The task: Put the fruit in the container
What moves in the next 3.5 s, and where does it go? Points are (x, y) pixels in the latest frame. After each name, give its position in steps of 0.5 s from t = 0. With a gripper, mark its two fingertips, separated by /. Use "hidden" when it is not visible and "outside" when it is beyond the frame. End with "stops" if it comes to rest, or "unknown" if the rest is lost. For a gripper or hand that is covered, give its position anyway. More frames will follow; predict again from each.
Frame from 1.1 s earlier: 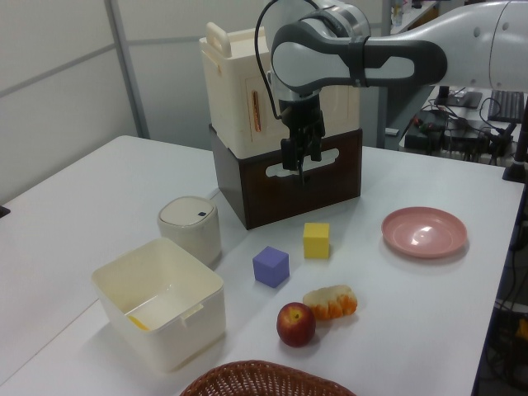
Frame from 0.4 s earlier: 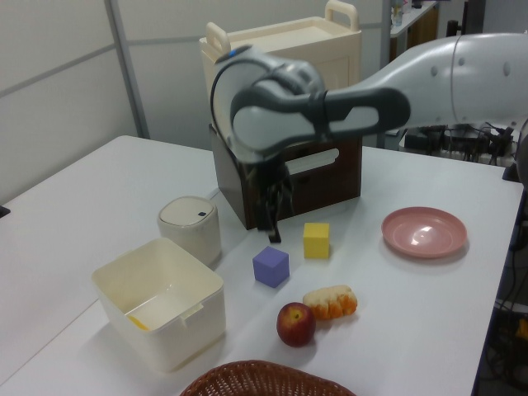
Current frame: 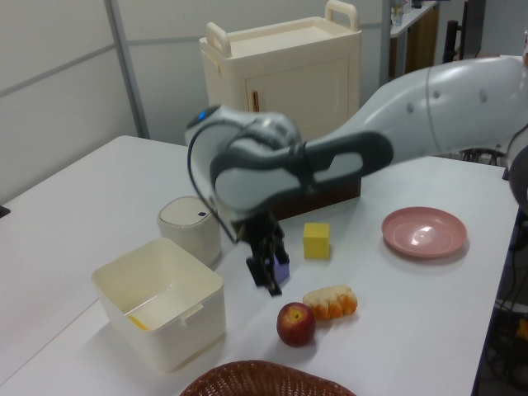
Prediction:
red apple: (296, 324) (296, 324) (295, 322) (271, 273) (208, 237) (154, 260) (144, 296) (145, 295)
gripper: (284, 263)/(277, 292) (292, 300)/(290, 333) (292, 306)/(292, 335) (273, 258)/(270, 286) (213, 215)/(192, 236) (186, 212)/(148, 228) (218, 212)/(184, 231) (278, 196)/(257, 219)

